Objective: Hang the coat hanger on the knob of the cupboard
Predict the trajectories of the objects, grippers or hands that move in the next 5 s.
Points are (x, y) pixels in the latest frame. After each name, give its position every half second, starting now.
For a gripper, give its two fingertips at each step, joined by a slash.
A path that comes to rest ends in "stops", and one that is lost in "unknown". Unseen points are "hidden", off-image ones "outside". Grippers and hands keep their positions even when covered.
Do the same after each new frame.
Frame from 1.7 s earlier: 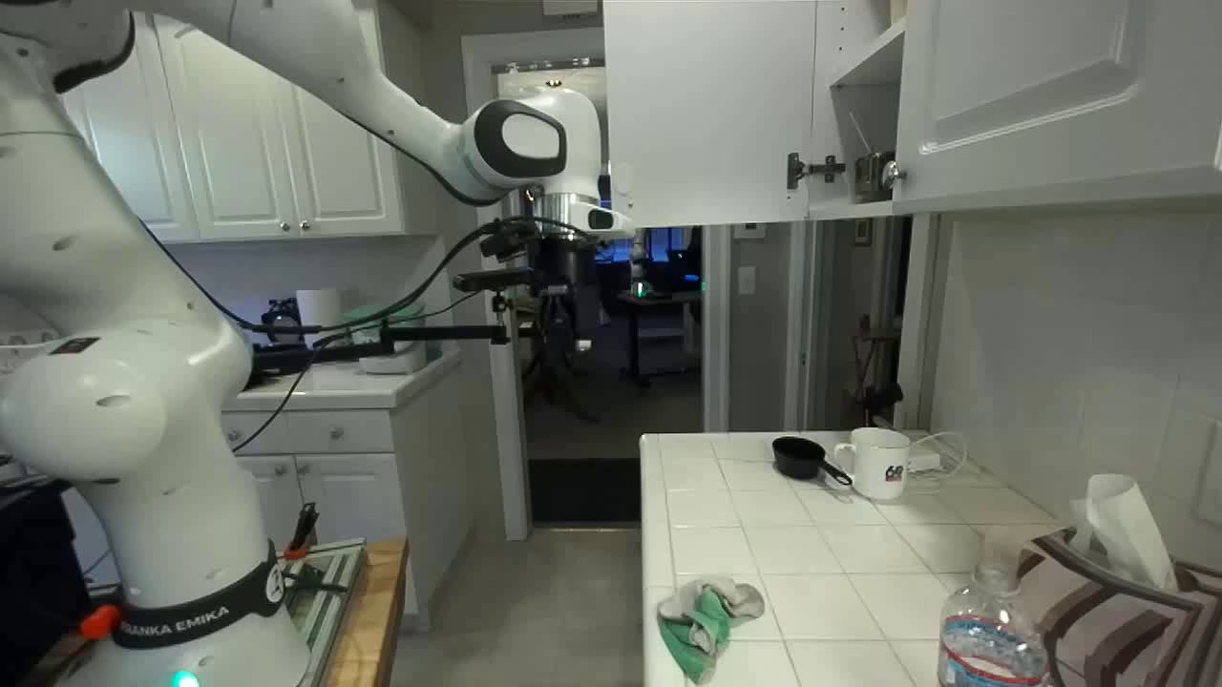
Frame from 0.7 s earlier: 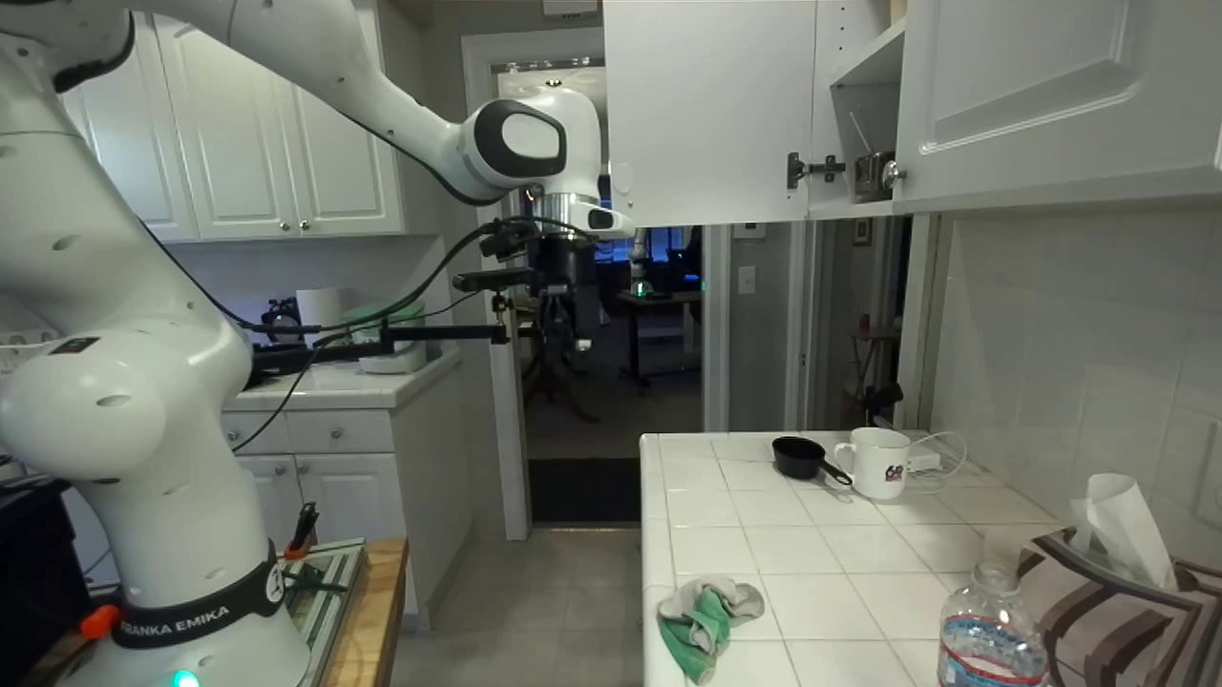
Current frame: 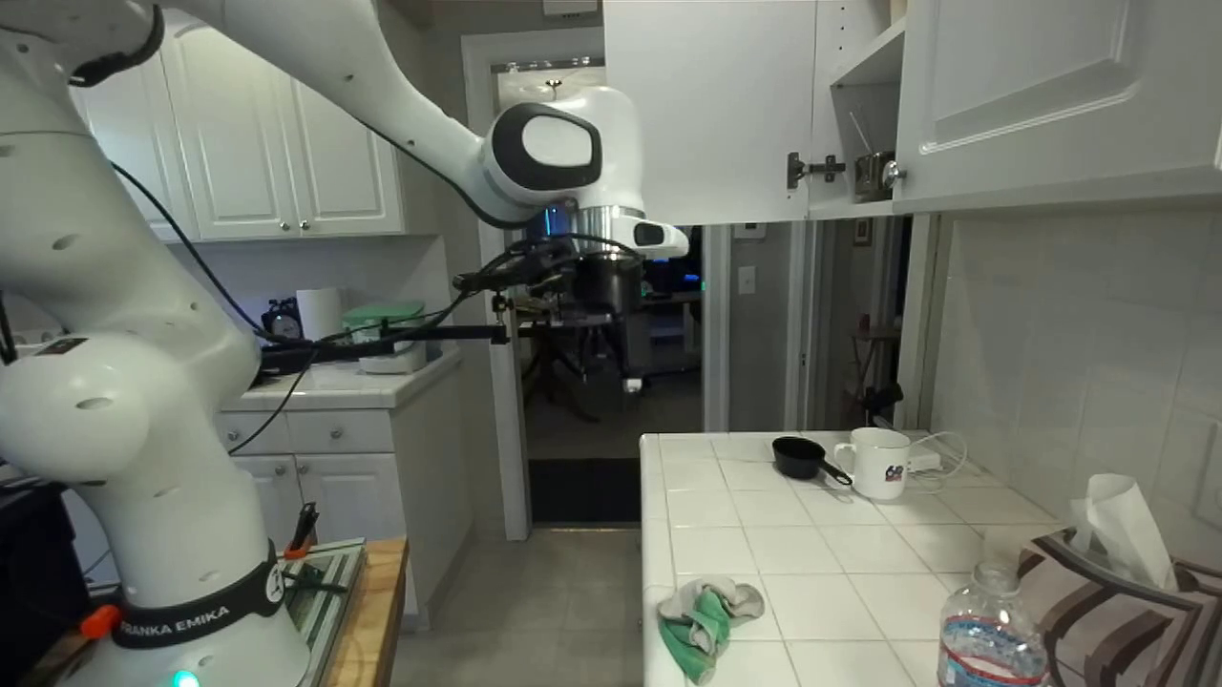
gripper: (630, 415)/(600, 408) (609, 520)/(595, 486) (513, 658)/(551, 581) (520, 671)/(564, 592) outside outside outside outside outside outside outside

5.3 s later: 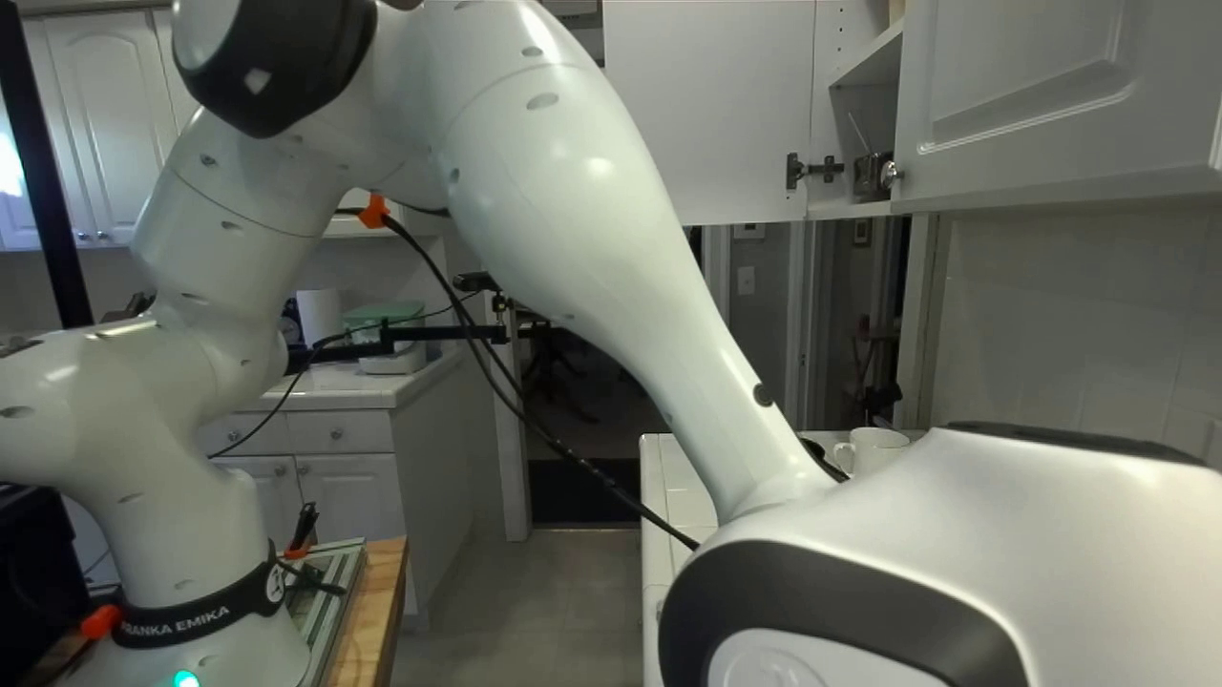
white plastic coat hanger: hidden hidden hidden hidden hidden hidden hidden hidden hidden (1200, 557) (1149, 497)

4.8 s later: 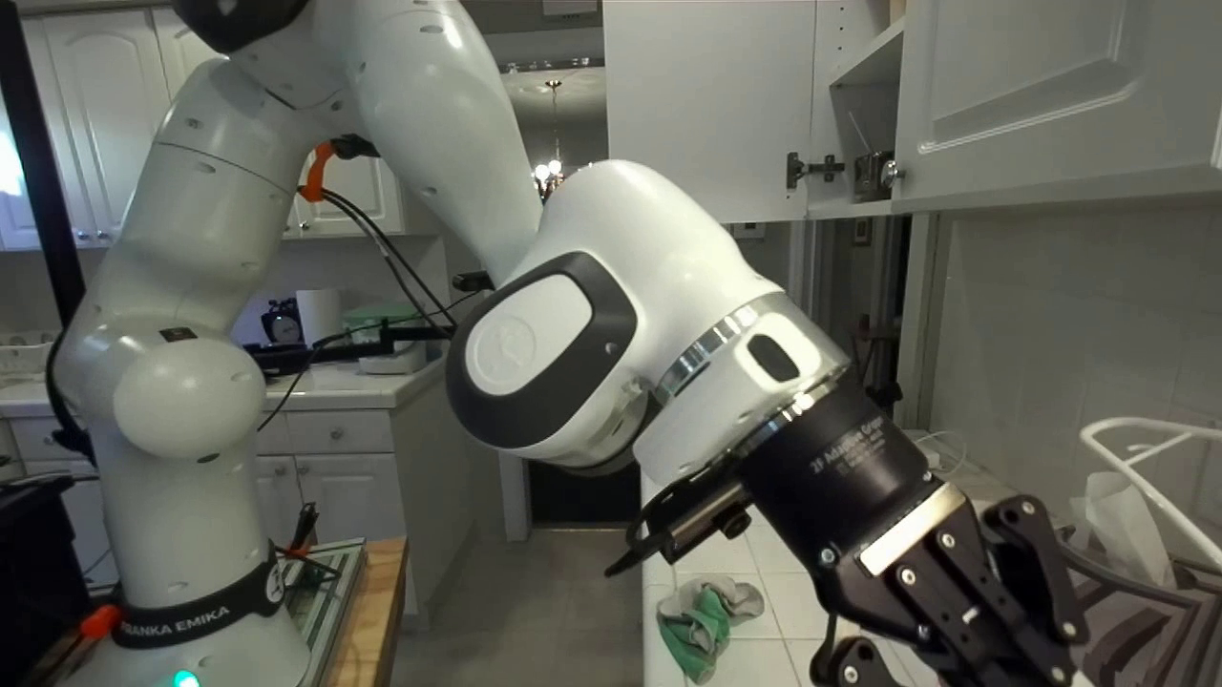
white plastic coat hanger: (1180, 511) (1103, 479) (1041, 511) (990, 477) (939, 461) (904, 456) (899, 452) (909, 440) (913, 421) (910, 401) (892, 416)
gripper: outside (970, 630)/(975, 616) (898, 660)/(901, 646) (859, 613)/(860, 602) (789, 536)/(790, 530) (779, 537)/(780, 531) (767, 528)/(769, 522) (757, 529)/(761, 523) (753, 500)/(757, 494) (748, 503)/(752, 497) (733, 514)/(737, 508)

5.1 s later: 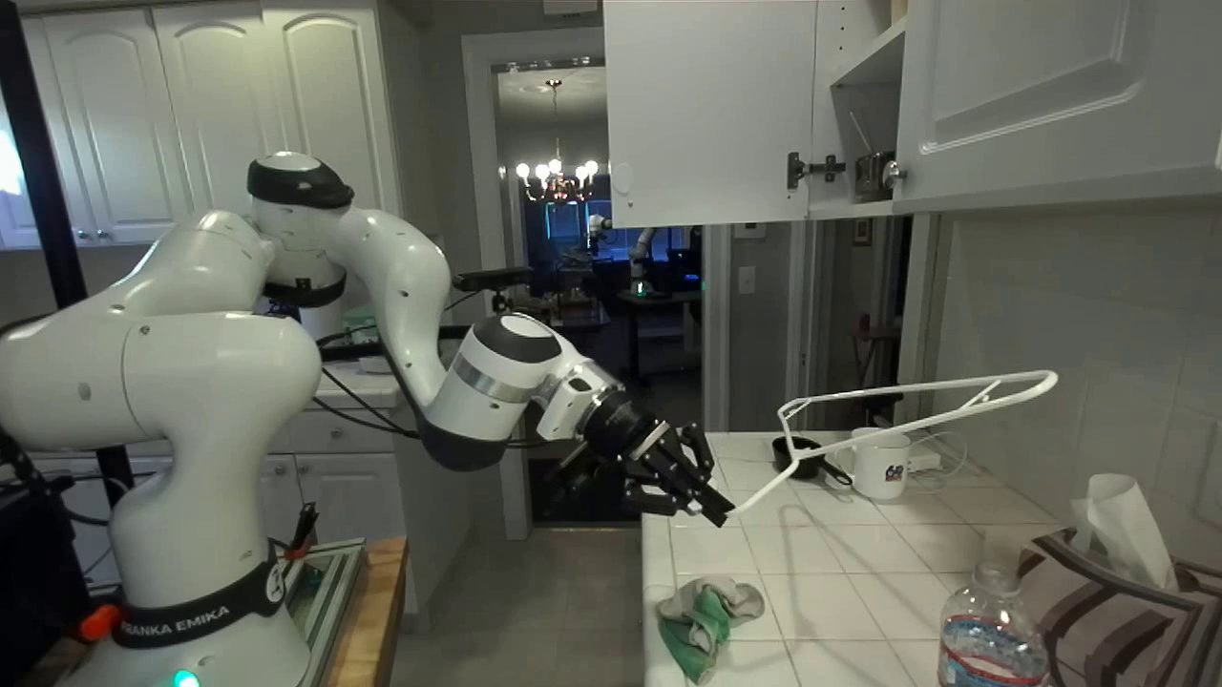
white plastic coat hanger: (886, 422) (855, 384) (816, 304) (792, 243) (774, 190) (806, 169) (859, 154) (909, 144) (937, 162) (944, 218) (941, 309)
gripper: (723, 520)/(729, 513) (711, 501)/(716, 494) (709, 445)/(713, 438) (699, 367)/(702, 360) (699, 343)/(702, 335) (715, 351)/(718, 343) (782, 327)/(785, 319) (817, 318)/(820, 310) (829, 355)/(831, 347) (822, 386)/(832, 360) (784, 419)/(808, 367)

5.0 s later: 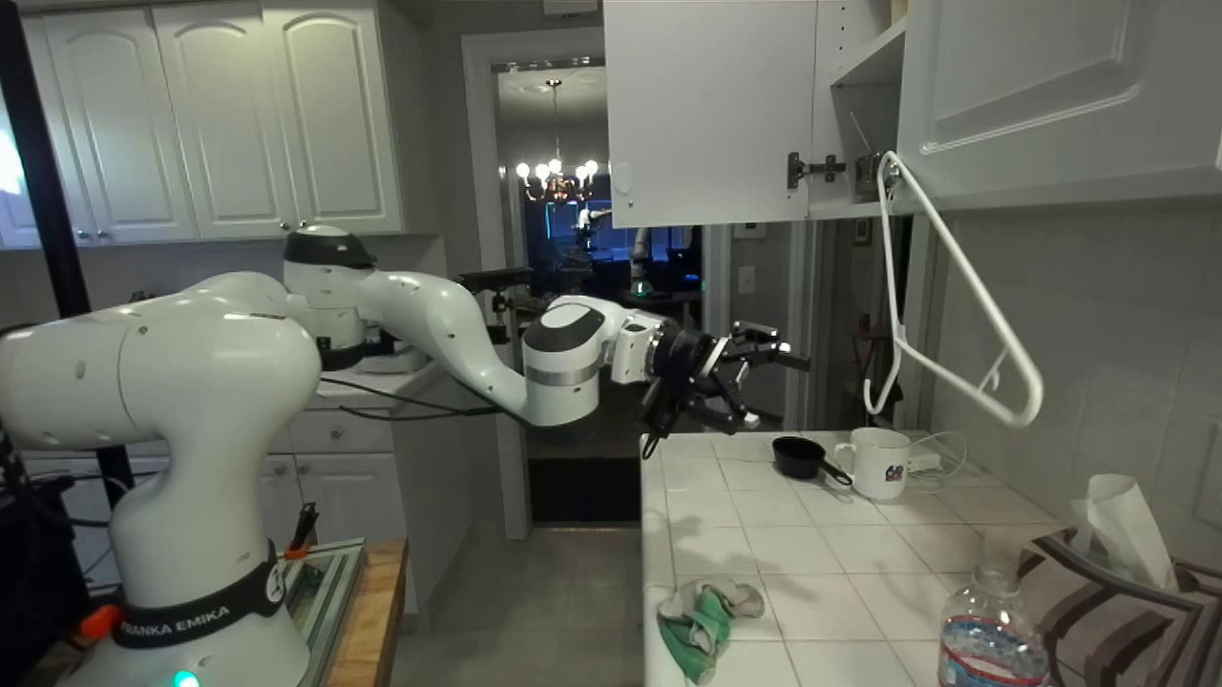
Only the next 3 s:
white plastic coat hanger: (941, 309) (885, 282) (951, 309) (944, 313) (951, 311) (876, 270) (957, 315)
gripper: (784, 419)/(808, 367) (744, 428)/(759, 380) (714, 433)/(714, 383) (739, 497)/(744, 435) (713, 533)/(716, 474) (711, 509)/(710, 451) (701, 510)/(698, 461)

